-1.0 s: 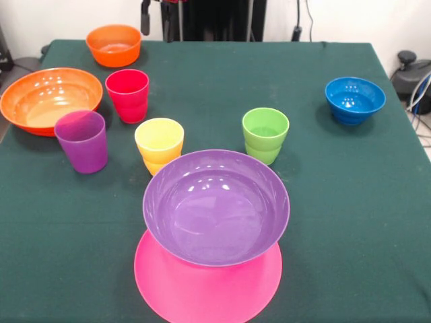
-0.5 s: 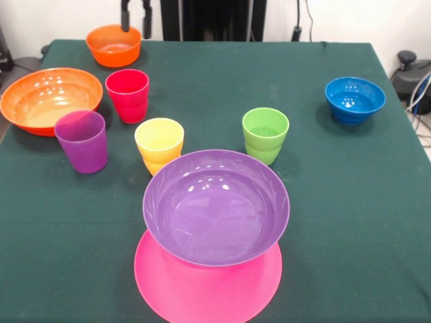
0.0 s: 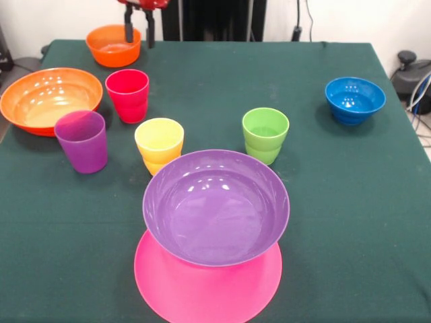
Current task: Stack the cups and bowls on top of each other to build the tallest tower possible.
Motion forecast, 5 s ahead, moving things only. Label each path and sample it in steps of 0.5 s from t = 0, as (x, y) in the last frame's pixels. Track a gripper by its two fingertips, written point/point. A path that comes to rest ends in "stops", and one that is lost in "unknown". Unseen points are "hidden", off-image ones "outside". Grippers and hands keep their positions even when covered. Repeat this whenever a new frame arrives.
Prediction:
gripper: (148, 47)/(133, 42) (169, 58)/(155, 54) (167, 51)/(154, 47) (144, 34)/(130, 29) (129, 26)/(115, 20) (144, 34)/(131, 29) (155, 47)/(142, 42) (148, 47)/(135, 42) (143, 46)/(131, 41) (145, 50)/(132, 44) (144, 54)/(131, 48)

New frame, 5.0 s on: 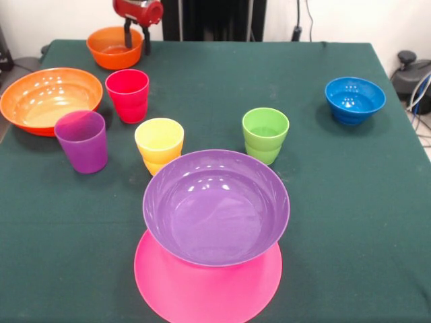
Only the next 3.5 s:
small orange bowl: (114, 47) (114, 47) (112, 46) (101, 44) (90, 40) (75, 30) (68, 20) (81, 20)
gripper: (145, 54)/(132, 48) (145, 54)/(132, 49) (136, 51)/(134, 50) (126, 49)/(126, 49) (109, 45)/(109, 45) (90, 31)/(90, 31) (82, 18)/(82, 18) (110, 23)/(110, 23)

